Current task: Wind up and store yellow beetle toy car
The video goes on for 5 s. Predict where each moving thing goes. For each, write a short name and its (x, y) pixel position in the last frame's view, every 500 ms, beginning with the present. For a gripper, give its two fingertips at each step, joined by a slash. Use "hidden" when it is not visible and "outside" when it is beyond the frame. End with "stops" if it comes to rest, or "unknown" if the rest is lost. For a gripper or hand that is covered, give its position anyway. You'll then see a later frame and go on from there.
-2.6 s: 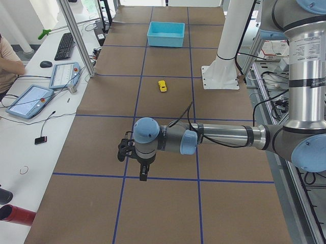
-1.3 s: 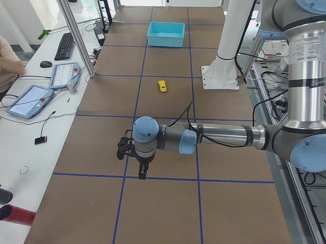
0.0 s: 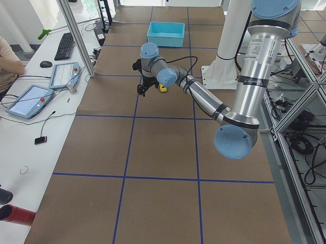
robot's left gripper: (143, 97)/(155, 89) (153, 83)/(166, 79) (158, 79)/(171, 78) (160, 79)/(172, 79) (156, 79)/(168, 79) (155, 79)/(167, 79) (154, 81)/(166, 81) (155, 82)/(166, 82) (155, 83)/(166, 82) stops

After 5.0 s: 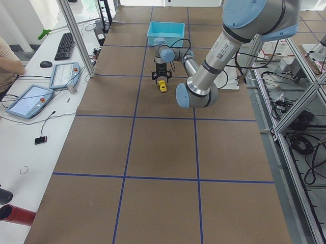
yellow beetle toy car: (162, 86) (162, 85) (163, 85) (163, 87) (163, 89) (164, 93) (166, 102) (167, 108) (167, 109) stops
robot's left gripper: (157, 84)/(167, 83) (158, 85)/(167, 84) (159, 83)/(165, 82) (156, 78)/(162, 78) (158, 82)/(164, 82) (161, 91)/(168, 92) (165, 101)/(172, 101) (164, 106)/(171, 106) (163, 107)/(170, 108) stops

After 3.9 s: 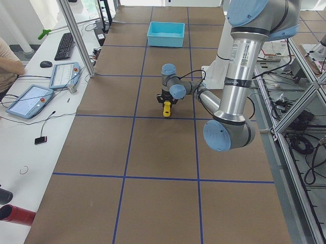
yellow beetle toy car: (167, 109) (166, 110) (166, 111) (166, 111) (166, 113) (167, 115) (167, 116) (167, 118) (168, 119) (168, 121) (168, 122)
robot's left gripper: (163, 107)/(170, 107) (163, 108)/(170, 108) (163, 108)/(170, 109) (163, 109)/(170, 110) (163, 111)/(170, 111) (164, 112)/(170, 113) (164, 114)/(171, 115) (164, 115)/(171, 116) (164, 116)/(171, 117) stops

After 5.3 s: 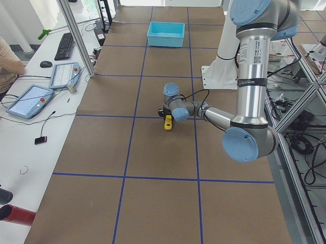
yellow beetle toy car: (168, 123) (168, 120) (169, 117) (170, 104) (172, 83) (175, 62) stops
robot's left gripper: (165, 119)/(172, 120) (165, 120)/(172, 121) (160, 119)/(172, 121) (153, 121)/(166, 122) (144, 132)/(159, 130) (136, 149)/(150, 140) (134, 173)/(145, 159) (139, 183)/(146, 165) (142, 174)/(146, 155) stops
robot's right gripper: (171, 1)/outside (171, 1)/outside (171, 1)/outside (171, 1)/outside (171, 1)/outside (171, 1)/outside (168, 0)/outside (161, 4)/outside (164, 12)/(158, 9) (172, 24)/(164, 23) (177, 34)/(167, 32)

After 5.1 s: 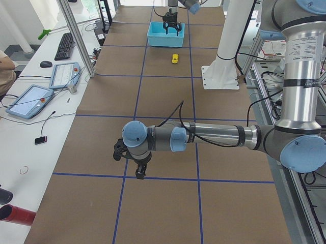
yellow beetle toy car: (175, 59) (175, 59) (175, 59) (175, 59) (175, 59) (175, 59) (175, 58) (169, 45) (163, 32) (165, 29) (167, 27)
robot's right gripper: (177, 36)/(168, 35) (178, 47)/(169, 45) (182, 54)/(172, 53) (182, 57)/(172, 56) (180, 57)/(171, 56) (179, 59)/(170, 57) (179, 60)/(172, 59) (175, 53)/(170, 53) (166, 33)/(161, 33) (169, 25)/(164, 25) (170, 28)/(165, 29)

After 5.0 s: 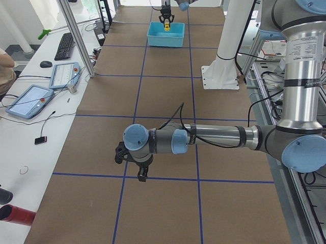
yellow beetle toy car: (167, 26) (167, 30) (166, 34) stops
robot's right gripper: (170, 28)/(165, 28) (169, 35)/(164, 35) (169, 37)/(165, 37) (172, 34)/(163, 34) (170, 19)/(161, 18) (159, 5)/(153, 3) (158, 3)/outside (161, 3)/outside stops

